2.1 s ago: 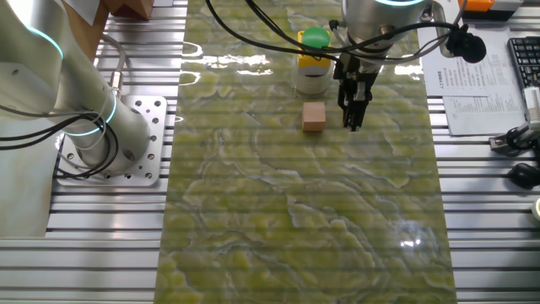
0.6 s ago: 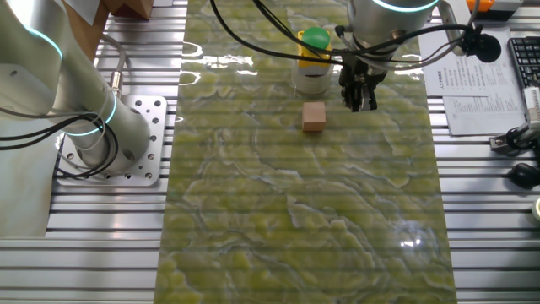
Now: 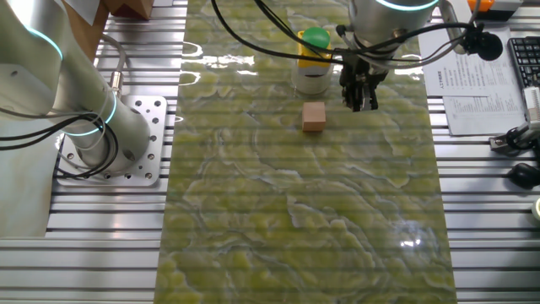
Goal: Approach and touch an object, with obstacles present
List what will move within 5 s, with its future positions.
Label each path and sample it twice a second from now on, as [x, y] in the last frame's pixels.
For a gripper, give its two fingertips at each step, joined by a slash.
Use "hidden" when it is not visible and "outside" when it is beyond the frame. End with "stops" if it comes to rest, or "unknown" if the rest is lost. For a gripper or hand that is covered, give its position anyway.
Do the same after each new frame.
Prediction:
gripper: [347, 104]/[347, 104] [347, 103]/[347, 103] [351, 96]/[351, 96] [357, 73]/[357, 73] [363, 46]/[363, 46] [366, 19]/[366, 19] [365, 5]/[365, 5] [365, 4]/[365, 4] [365, 4]/[365, 4] [359, 4]/[359, 4] outside

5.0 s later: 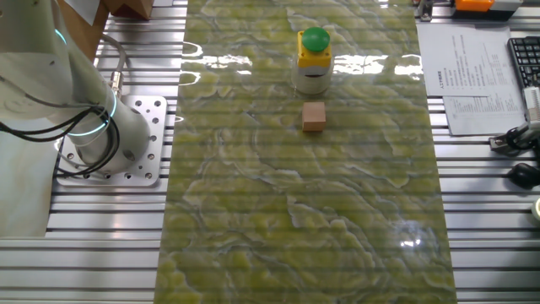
gripper: outside outside outside outside outside outside outside [305, 7]/[305, 7] [311, 21]/[311, 21] stops

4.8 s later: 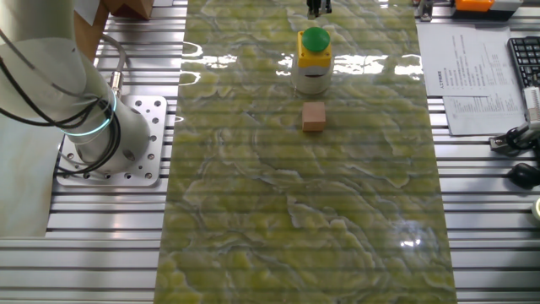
gripper: [310, 23]/[310, 23] [313, 22]/[313, 22] [319, 24]/[319, 24] [333, 32]/[333, 32] [344, 44]/[344, 44] [348, 61]/[348, 61] [351, 78]/[351, 78] [352, 79]/[352, 79] [356, 96]/[356, 96] [355, 114]/[355, 114] [338, 118]/[338, 118]

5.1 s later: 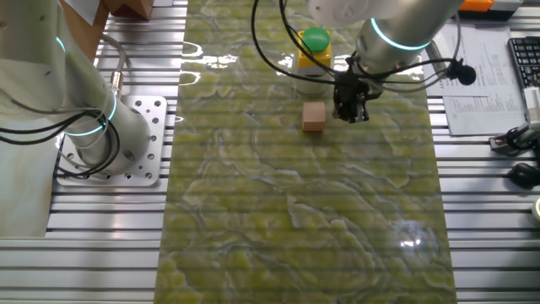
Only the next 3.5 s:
gripper: [336, 119]/[336, 119] [327, 116]/[327, 116] [331, 114]/[331, 114] [351, 111]/[351, 111] [354, 116]/[354, 116] stops

